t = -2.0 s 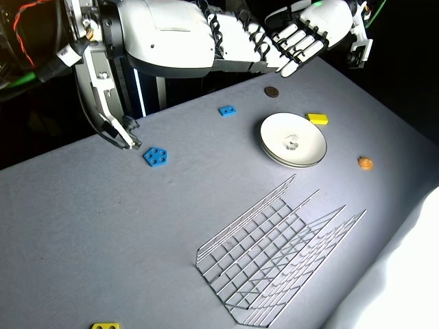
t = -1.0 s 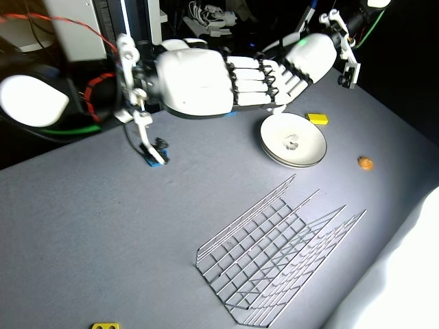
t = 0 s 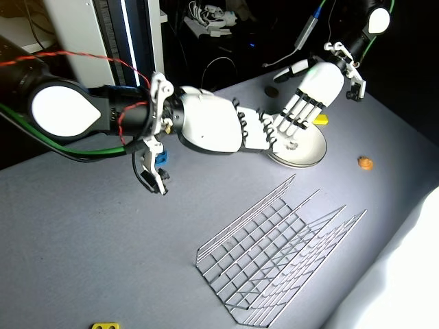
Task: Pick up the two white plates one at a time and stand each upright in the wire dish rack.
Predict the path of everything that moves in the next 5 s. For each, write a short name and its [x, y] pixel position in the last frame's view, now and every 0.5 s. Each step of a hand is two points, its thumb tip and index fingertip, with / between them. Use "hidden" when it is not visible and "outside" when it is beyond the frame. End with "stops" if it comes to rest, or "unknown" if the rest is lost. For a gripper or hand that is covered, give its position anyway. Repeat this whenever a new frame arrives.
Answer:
white plate with dark rim: [294, 139] [294, 139] [294, 139] [294, 139] [292, 140] [290, 142] [289, 143] [288, 144] [288, 144] [286, 144] [284, 143]
left robot hand: [223, 106]/[276, 126] [224, 111]/[275, 128] [226, 115]/[274, 130] [225, 120]/[271, 132] [224, 125]/[272, 133] [230, 135]/[279, 135] [241, 150]/[289, 139] [251, 166]/[298, 143] [255, 167]/[300, 144] [261, 167]/[296, 144] [266, 167]/[292, 145]
right robot hand: [275, 80]/[274, 126] [280, 82]/[281, 128] [284, 83]/[287, 129] [287, 85]/[291, 130] [285, 88]/[289, 132] [279, 92]/[284, 133] [274, 94]/[282, 133] [270, 96]/[281, 132] stops

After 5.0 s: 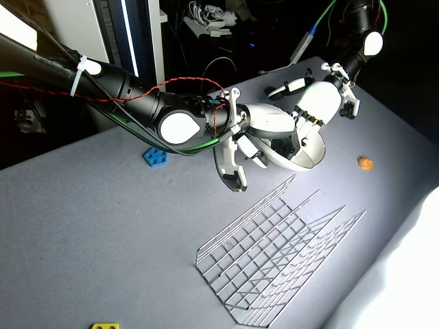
white plate with dark rim: [284, 143] [282, 141] [280, 137] [282, 133] [288, 128] [299, 119] [306, 123] [314, 138] [313, 169] [307, 202] [297, 231]
left robot hand: [266, 167]/[292, 145] [262, 159]/[287, 141] [262, 148]/[286, 132] [267, 134]/[290, 123] [275, 120]/[300, 116] [284, 105]/[312, 107] [290, 104]/[323, 109] [297, 114]/[334, 118] [298, 146]/[334, 151] [292, 185]/[328, 194] [285, 218]/[319, 225]
right robot hand: [269, 97]/[281, 132] [275, 80]/[287, 122] [283, 65]/[297, 111] [292, 57]/[308, 107] [302, 58]/[315, 111] [308, 60]/[319, 114] [309, 60]/[320, 114] [309, 61]/[320, 115] [299, 71]/[312, 121] [287, 81]/[301, 128] [285, 86]/[298, 132]

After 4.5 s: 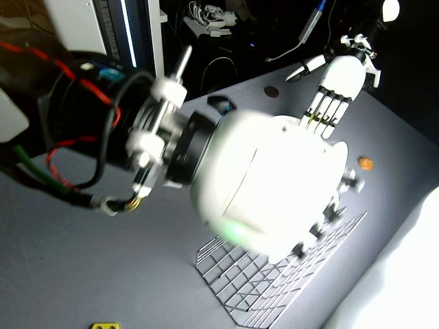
white plate with dark rim: [307, 202] [297, 231] [294, 243] [292, 249] [292, 254] [290, 258] [291, 260] stops
wire dish rack: [279, 256] [279, 256] [279, 256] [279, 256] [281, 259] [281, 259] [283, 261] stops
left robot hand: [292, 185]/[328, 194] [285, 218]/[319, 225] [287, 232]/[320, 241] [287, 236]/[321, 243] [285, 238]/[318, 245] [282, 241]/[317, 249] [282, 240]/[321, 247] [285, 234]/[333, 241] [290, 225]/[350, 232] [295, 216]/[367, 223] [288, 185]/[355, 185]
right robot hand: [287, 81]/[301, 128] [285, 86]/[298, 132] [287, 90]/[303, 135] [290, 93]/[306, 138] [289, 95]/[303, 139] [292, 95]/[307, 141] stops

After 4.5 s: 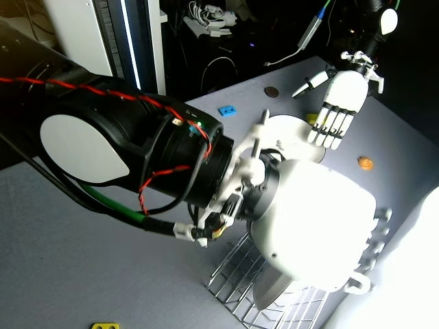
white plate with dark rim: [293, 142] [298, 143] [302, 144] [306, 145] [306, 145] [306, 144] [306, 143] [302, 144] [301, 143] [309, 135] [317, 134]
left robot hand: [295, 216]/[367, 223] [288, 185]/[355, 185] [282, 154]/[343, 146] [277, 140]/[334, 126] [274, 150]/[330, 132] [278, 152]/[320, 135] [285, 151]/[309, 136] [282, 150]/[307, 136] [284, 146]/[310, 132] [290, 135]/[317, 121] [298, 130]/[326, 115]
right robot hand: [293, 97]/[309, 142] [292, 97]/[308, 142] [291, 97]/[307, 142] [290, 97]/[307, 142] [288, 97]/[307, 142] [288, 97]/[307, 142] [288, 97]/[307, 142] [288, 88]/[310, 137] [291, 81]/[313, 134] [297, 77]/[315, 132] [302, 77]/[317, 133]

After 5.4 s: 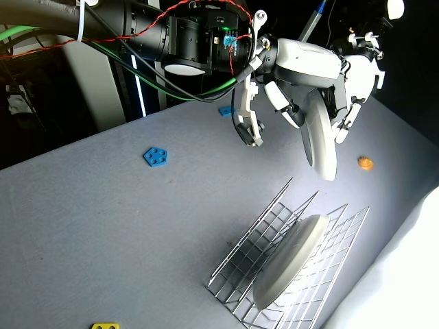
white plate with dark rim: [319, 134] [319, 132] [319, 131] [320, 130] [305, 141] [302, 152] [306, 162] [310, 173] [309, 183] [306, 192] [304, 202]
left robot hand: [302, 126]/[329, 112] [301, 122]/[329, 110] [300, 118]/[328, 108] [300, 114]/[328, 106] [288, 123]/[317, 123] [288, 131]/[318, 137] [296, 138]/[327, 148] [304, 146]/[336, 159] [305, 155]/[337, 171] [303, 165]/[336, 183] [302, 175]/[335, 195]

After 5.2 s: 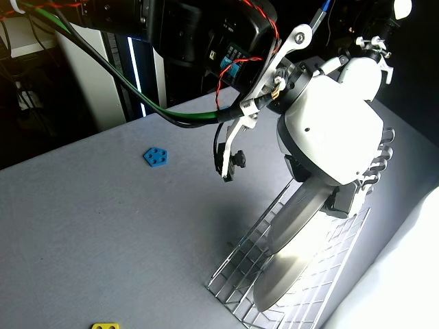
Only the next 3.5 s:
white plate with dark rim: [303, 207] [296, 210] [286, 219] [284, 218] [283, 217] [287, 215] stops
left robot hand: [303, 182]/[336, 202] [294, 184]/[326, 202] [284, 193]/[313, 211] [283, 196]/[309, 213] [279, 194]/[302, 210] [284, 178]/[353, 210] [277, 146]/[353, 150] [270, 113]/[352, 90]
right robot hand: [301, 84]/[320, 132] [301, 84]/[320, 132] [300, 85]/[320, 132] [300, 85]/[320, 133] [300, 85]/[319, 133] [300, 85]/[319, 133] [297, 81]/[310, 129] [294, 77]/[301, 125]

